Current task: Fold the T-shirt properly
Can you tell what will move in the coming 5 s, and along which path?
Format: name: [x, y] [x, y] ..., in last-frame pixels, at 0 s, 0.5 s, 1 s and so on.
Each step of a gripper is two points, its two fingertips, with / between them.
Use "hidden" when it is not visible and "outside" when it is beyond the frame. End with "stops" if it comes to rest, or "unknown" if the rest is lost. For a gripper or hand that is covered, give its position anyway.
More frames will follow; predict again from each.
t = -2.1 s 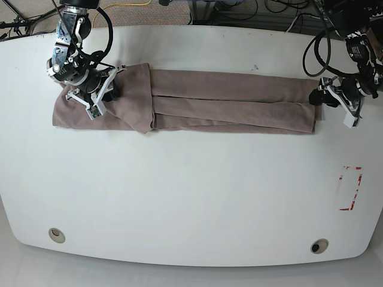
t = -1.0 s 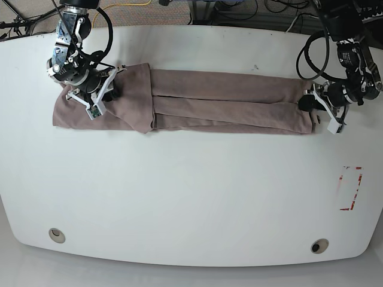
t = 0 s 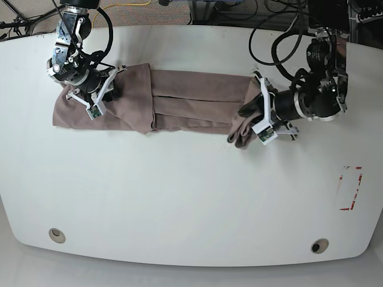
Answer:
mauve T-shirt: [166, 103] [157, 102] [157, 102] [157, 102] [157, 102] [157, 102] [157, 102] [161, 102] [161, 102] [161, 102] [156, 103]
robot's left gripper: [244, 122]/[242, 119] [223, 116]/[221, 113] [216, 117]/[212, 111] [205, 127]/[193, 110] [239, 143]/[225, 129] [234, 116]/[232, 114] [236, 111]/[234, 109] [240, 111]/[238, 109] [241, 111]/[239, 109] [241, 111]/[239, 109] [238, 113]/[236, 111]
robot's right gripper: [117, 98]/[111, 100] [117, 97]/[112, 100] [117, 97]/[112, 100] [118, 97]/[112, 100] [117, 109]/[110, 111] [87, 127]/[58, 129] [57, 118]/[34, 108] [63, 102]/[48, 90] [80, 107]/[66, 96] [90, 107]/[83, 103] [73, 106]/[71, 106]

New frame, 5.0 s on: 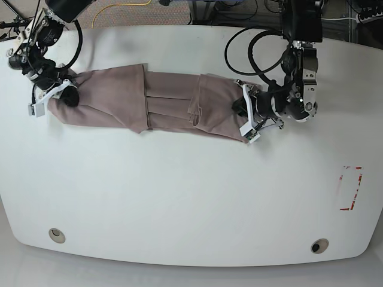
mauve T-shirt: [156, 103] [141, 115] [149, 117] [156, 119] [159, 119] [160, 118] [169, 119] [178, 121] [184, 122] stops
robot's left gripper: [238, 113]/[236, 111] [212, 124]/[210, 122] [191, 118]/[190, 116] [191, 118]/[188, 116] [190, 118]/[188, 116] [191, 118]/[188, 116] [190, 120]/[186, 117] [213, 137]/[200, 129] [247, 159]/[235, 154] [324, 153]/[312, 151] [334, 132]/[322, 130]
robot's right gripper: [73, 106]/[71, 106] [83, 118]/[80, 119] [105, 133]/[103, 134] [133, 134]/[131, 135] [155, 131]/[153, 133] [188, 118]/[167, 135] [175, 119]/[152, 134] [144, 121]/[121, 131] [167, 111]/[146, 123] [190, 107]/[169, 123] [215, 109]/[196, 127]

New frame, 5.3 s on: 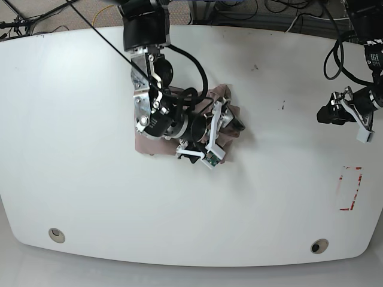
robot's left gripper: [333, 128]/[321, 127] [332, 129]/[320, 127] [320, 127]/[308, 124] [314, 127]/[302, 124] [314, 127]/[302, 123] [314, 127]/[302, 123] [310, 124]/[297, 120] [311, 126]/[298, 123] [313, 130]/[300, 126] [312, 129]/[298, 124] [261, 141]/[248, 125]
robot's right gripper: [239, 130]/[220, 148] [234, 146]/[215, 165] [218, 136]/[199, 154] [212, 142]/[210, 143] [220, 167]/[219, 167] [221, 165]/[220, 166] [228, 134]/[207, 153] [225, 112]/[208, 127] [248, 95]/[235, 113] [261, 125]/[246, 142] [189, 147]/[179, 154]

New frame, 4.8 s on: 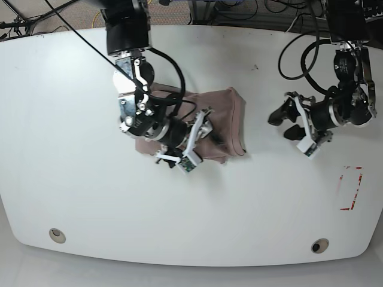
mauve T-shirt: [190, 124] [190, 124] [190, 124] [192, 123] [202, 121] [214, 117] [228, 115] [230, 116] [229, 117] [230, 118] [249, 119]
robot's left gripper: [284, 140]/[270, 127] [234, 128]/[229, 122] [210, 116]/[207, 113] [227, 117]/[224, 113] [241, 134]/[238, 130] [242, 140]/[240, 137] [260, 156]/[257, 153] [245, 171]/[242, 167] [226, 157]/[206, 146] [224, 140]/[202, 134] [240, 129]/[220, 124]
robot's right gripper: [220, 145]/[203, 160] [163, 150]/[162, 151] [142, 156]/[140, 156] [145, 135]/[144, 135] [162, 117]/[160, 118] [183, 97]/[182, 98] [204, 89]/[203, 89] [196, 93]/[195, 94] [155, 116]/[153, 117] [130, 119]/[128, 120] [130, 115]/[128, 115]

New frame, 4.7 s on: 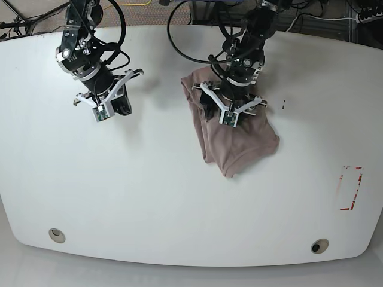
mauve T-shirt: [230, 118] [261, 120] [303, 121] [344, 117] [369, 106] [376, 100] stops
robot's left gripper: [232, 129]/[211, 124] [253, 129]/[234, 122] [313, 123]/[297, 114] [356, 122]/[341, 114] [378, 113]/[365, 103] [350, 154]/[336, 139] [306, 131]/[286, 121] [291, 40]/[270, 33] outside outside [275, 5]/[260, 3]
robot's right gripper: [129, 115]/[127, 116] [130, 114]/[128, 115] [131, 107]/[129, 107] [136, 107]/[134, 107] [136, 100]/[134, 101] [116, 95]/[114, 95] [115, 64]/[113, 65] [123, 15]/[122, 15] outside outside outside

